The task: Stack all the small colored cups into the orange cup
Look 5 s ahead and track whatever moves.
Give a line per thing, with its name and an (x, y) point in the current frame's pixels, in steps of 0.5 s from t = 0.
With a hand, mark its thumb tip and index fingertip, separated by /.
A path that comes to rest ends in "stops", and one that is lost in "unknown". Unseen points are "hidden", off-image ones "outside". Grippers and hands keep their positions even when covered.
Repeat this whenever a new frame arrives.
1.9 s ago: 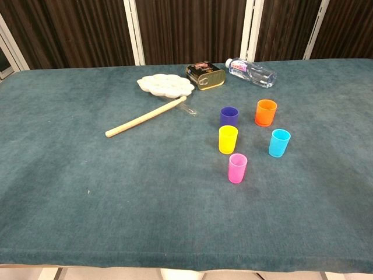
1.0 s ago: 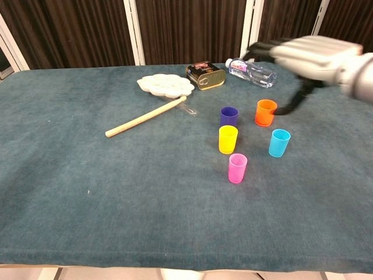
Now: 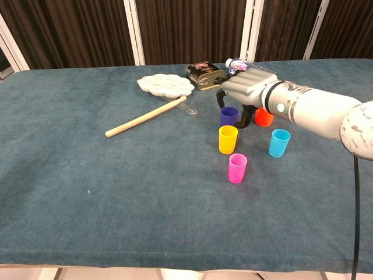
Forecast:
dark blue cup: (229, 118) (230, 114) (259, 76) (270, 95) (266, 112) hidden hidden (266, 112) stops
yellow cup: (228, 139) (228, 139) (228, 139) (228, 139) (228, 139) (228, 139) (232, 131) (254, 91) (268, 87) (268, 105) (266, 111)
five-fingered robot hand: (235, 125)/(223, 108) (233, 119)/(224, 103) (263, 82)/(256, 61) (274, 100)/(266, 82) (265, 108)/(244, 69) (243, 131)/(227, 107) (234, 137)/(224, 121) (255, 97)/(247, 79) (268, 92)/(262, 74) (270, 103)/(257, 72) (279, 119)/(256, 86)

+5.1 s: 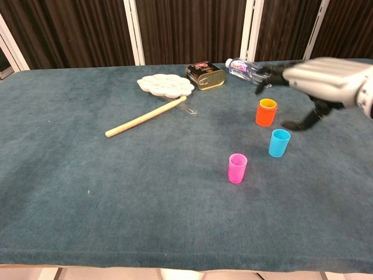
light blue cup: (279, 143) (279, 143) (279, 143) (277, 86) (275, 90) (266, 107) (266, 111) stops
pink cup: (237, 168) (237, 168) (237, 168) (237, 168) (237, 168) (237, 168) (237, 168) (238, 168) (238, 169) (242, 102) (272, 84)
five-fingered robot hand: (283, 124)/(257, 93) (288, 145)/(268, 123) (284, 146)/(274, 132) (280, 89)/(275, 70) (278, 94)/(274, 78) (277, 103)/(263, 66) (262, 148)/(229, 104) (259, 175)/(234, 149) (245, 174)/(234, 157) (249, 108)/(241, 88) (275, 89)/(273, 72)

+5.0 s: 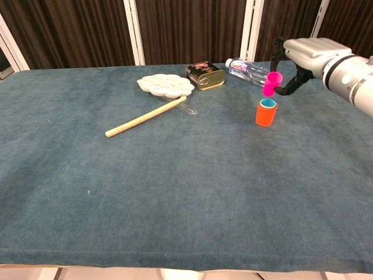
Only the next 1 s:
pink cup: (272, 84) (268, 99) (267, 108)
five-fingered robot hand: (275, 89)/(273, 72) (278, 100)/(271, 78) (316, 112)/(299, 68)

